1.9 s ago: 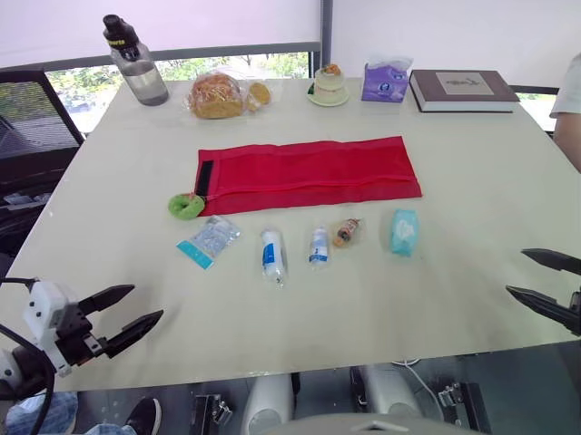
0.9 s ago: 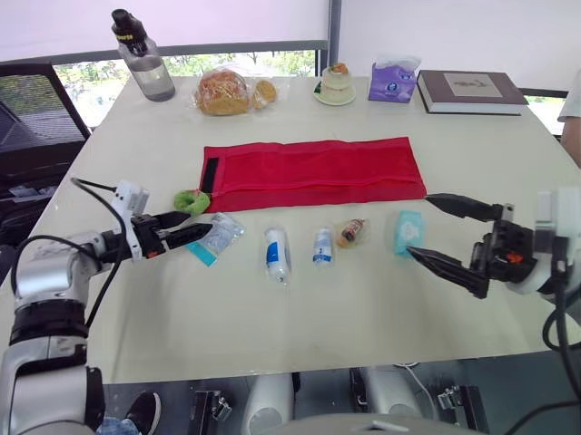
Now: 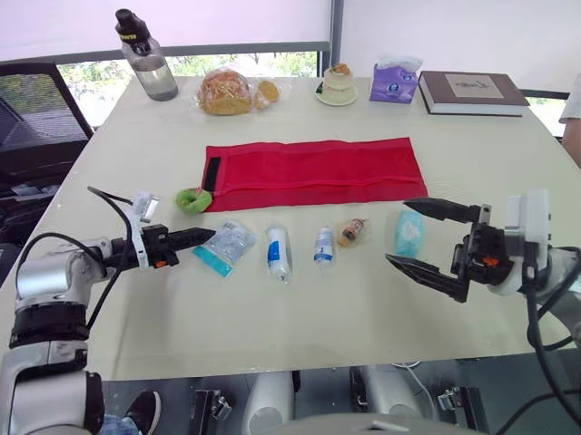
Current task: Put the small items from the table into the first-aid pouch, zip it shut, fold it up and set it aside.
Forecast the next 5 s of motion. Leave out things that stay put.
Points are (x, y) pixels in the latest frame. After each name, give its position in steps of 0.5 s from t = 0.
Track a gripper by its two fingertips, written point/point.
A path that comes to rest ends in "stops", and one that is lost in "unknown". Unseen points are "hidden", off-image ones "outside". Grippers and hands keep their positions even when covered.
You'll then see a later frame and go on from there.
clear packet with teal strip: (224, 247) (226, 247) (228, 247) (233, 248) (240, 250) (232, 241) (218, 263) (222, 285) (225, 285) (228, 275) (230, 256)
left gripper: (214, 232)/(216, 233) (219, 234)/(221, 236) (223, 237)/(226, 238) (229, 238)/(234, 241) (233, 236)/(236, 237) (222, 229)/(225, 231) (208, 252)/(210, 254) (205, 282)/(208, 283) (218, 274)/(221, 275) (223, 261)/(226, 263) (220, 245)/(222, 246)
right gripper: (403, 202)/(385, 256) (399, 197)/(380, 250) (395, 191)/(375, 244) (391, 191)/(371, 246) (391, 191)/(371, 245) (388, 189)/(367, 241) (384, 193)/(366, 245) (378, 199)/(361, 252) (378, 201)/(360, 253) (378, 200)/(360, 252) (379, 198)/(360, 248)

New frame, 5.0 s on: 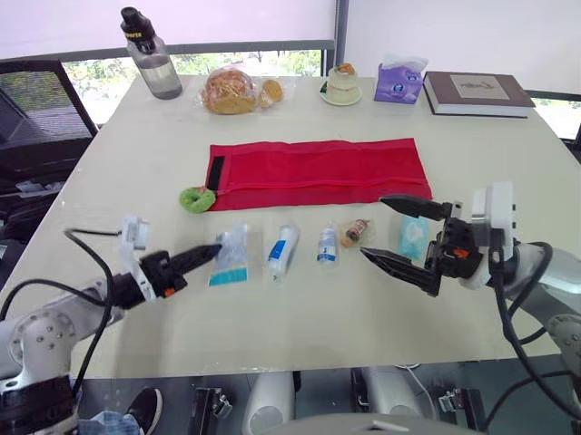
red first-aid pouch: (314, 174) (314, 174) (314, 174) (314, 174) (314, 174) (314, 174) (314, 174) (314, 174) (309, 174) (327, 173) (358, 175)
clear packet with teal strip: (230, 256) (297, 191) (330, 175) (328, 177) (330, 182) (338, 186) (346, 189) (353, 193) (355, 192) (354, 189) (336, 191)
left gripper: (220, 245)/(222, 246) (285, 182)/(288, 184) (320, 166)/(322, 169) (318, 169)/(320, 171) (319, 173)/(321, 176) (287, 173)/(296, 184) (255, 172)/(271, 193) (223, 172)/(246, 201) (227, 186)/(235, 193) (256, 186)/(259, 189) (295, 183)/(298, 188)
right gripper: (379, 198)/(360, 248) (353, 185)/(329, 205) (325, 184)/(320, 185) (325, 184)/(321, 185) (320, 182)/(315, 184) (329, 186)/(325, 188) (338, 189)/(335, 191) (348, 193)/(345, 195) (349, 192)/(346, 193) (347, 189)/(344, 191) (331, 187)/(327, 189)

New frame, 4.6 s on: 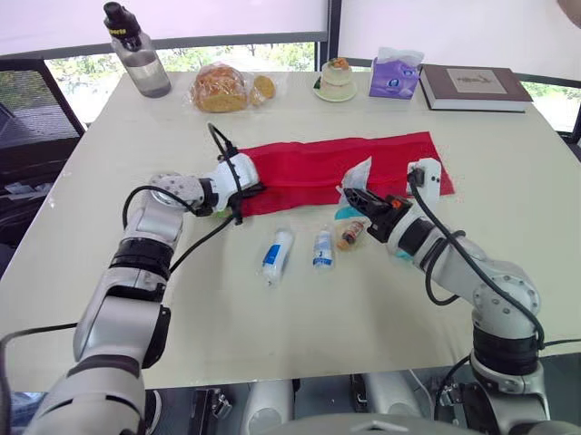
red first-aid pouch: (332, 172) (364, 175) (370, 175) (370, 174) (368, 173) (367, 172) (364, 173) (360, 174) stops
clear packet with teal strip: (353, 188) (331, 192) (324, 198) (320, 204) (319, 203) (318, 201) (315, 200) (308, 198) (301, 196) (308, 205) (310, 208)
large white bandage roll with blue label: (277, 256) (289, 259) stops
left gripper: (263, 185)/(266, 188) (303, 183)/(306, 188) (315, 185)/(318, 190) (318, 188)/(321, 193) (318, 189)/(321, 195) (318, 189)/(321, 194) (315, 188)/(318, 193) (307, 187)/(310, 192) (299, 186)/(301, 190) (302, 194)/(305, 198) (301, 198)/(304, 203)
right gripper: (346, 188)/(343, 190) (327, 187)/(323, 189) (321, 193)/(318, 195) (319, 198)/(316, 200) (319, 194)/(316, 197) (319, 192)/(317, 195) (317, 190)/(314, 193) (309, 189)/(306, 191) (301, 187)/(299, 189) (306, 196)/(303, 198) (305, 196)/(301, 199)

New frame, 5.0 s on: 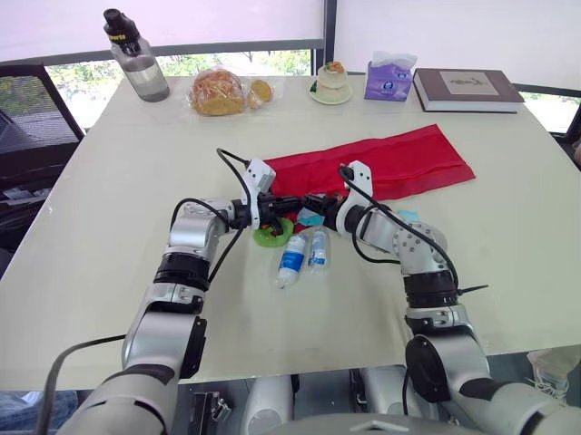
red first-aid pouch: (358, 176) (359, 176) (359, 176) (359, 176) (360, 177) (359, 177) (352, 176) (344, 175) (330, 178) (313, 180) (302, 180)
clear packet with teal strip: (310, 208) (311, 209) (308, 207) (305, 205) (301, 202) (301, 204) (296, 198) (293, 195) (276, 198) (247, 195) (226, 191)
small white bandage roll: (318, 249) (318, 249) (320, 250) (321, 250) (323, 250) (324, 250) (326, 243) (333, 244) stops
left gripper: (301, 198)/(304, 203) (305, 199)/(308, 203) (306, 200)/(309, 204) (307, 201)/(310, 204) (309, 201)/(311, 205) (308, 202)/(311, 207) (305, 200)/(308, 204) (304, 200)/(307, 204) (283, 204)/(285, 208) (251, 202)/(253, 206) (233, 195)/(237, 201)
right gripper: (305, 196)/(301, 199) (322, 201)/(319, 205) (316, 198)/(312, 202) (309, 196)/(306, 199) (302, 193)/(300, 196) (307, 203)/(305, 206) (302, 203)/(299, 206) (305, 200)/(302, 203) (341, 189)/(338, 192) (399, 190)/(385, 207) (449, 202)/(420, 236)

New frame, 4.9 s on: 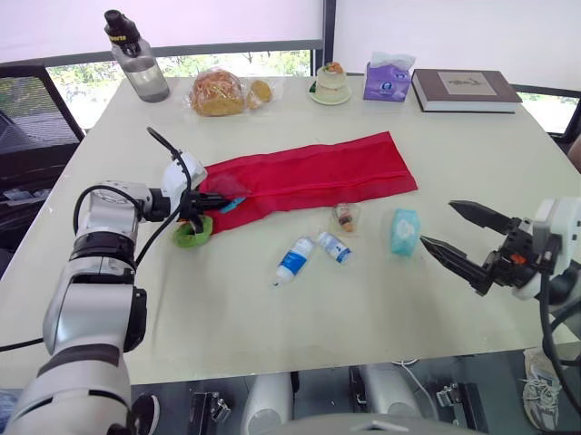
large white bandage roll with blue label: (294, 260) (296, 260) (299, 259) (300, 259) (300, 259) (300, 259) (300, 259) (300, 259) (300, 259) (311, 213) (424, 250)
left gripper: (228, 198)/(231, 202) (255, 184)/(263, 198) (283, 171)/(296, 195) (293, 166)/(309, 192) (298, 175)/(304, 186) (300, 180)/(304, 185) (298, 183)/(301, 187) (294, 186)/(298, 190) (290, 188)/(294, 193) (292, 188)/(296, 193) (296, 190)/(299, 195)
right gripper: (448, 203)/(419, 237) (453, 198)/(421, 231) (457, 192)/(423, 225) (458, 188)/(422, 220) (458, 187)/(421, 221) (442, 203)/(410, 242) (396, 218)/(379, 254) (344, 231)/(343, 264) (291, 244)/(307, 274) (316, 208)/(319, 217) (429, 246)/(425, 254)

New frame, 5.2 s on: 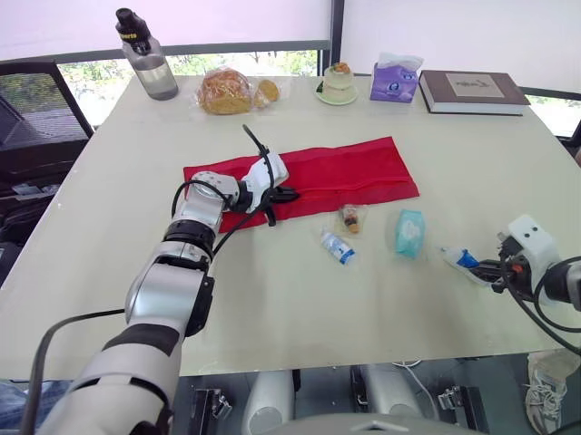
red first-aid pouch: (300, 182) (301, 182) (302, 182) (311, 182) (320, 182) (328, 183) (335, 184) stops
large white bandage roll with blue label: (468, 265) (468, 263) (470, 265) (427, 238) (383, 211) (355, 194) (338, 184) (332, 181) (332, 181) (329, 179) (327, 177)
left gripper: (297, 191)/(300, 196) (299, 190)/(302, 194) (300, 189)/(303, 193) (310, 186)/(313, 190) (320, 183)/(324, 188) (328, 181)/(332, 186) (336, 179)/(339, 184) stops
right gripper: (474, 262)/(468, 269) (494, 254)/(468, 281) (486, 266)/(465, 285) (441, 240)/(426, 255) (396, 214)/(387, 224) (365, 195)/(358, 204) (342, 181)/(336, 190) (352, 179)/(339, 194) (353, 185)/(344, 196) (343, 191)/(340, 196) (339, 196)/(335, 200)

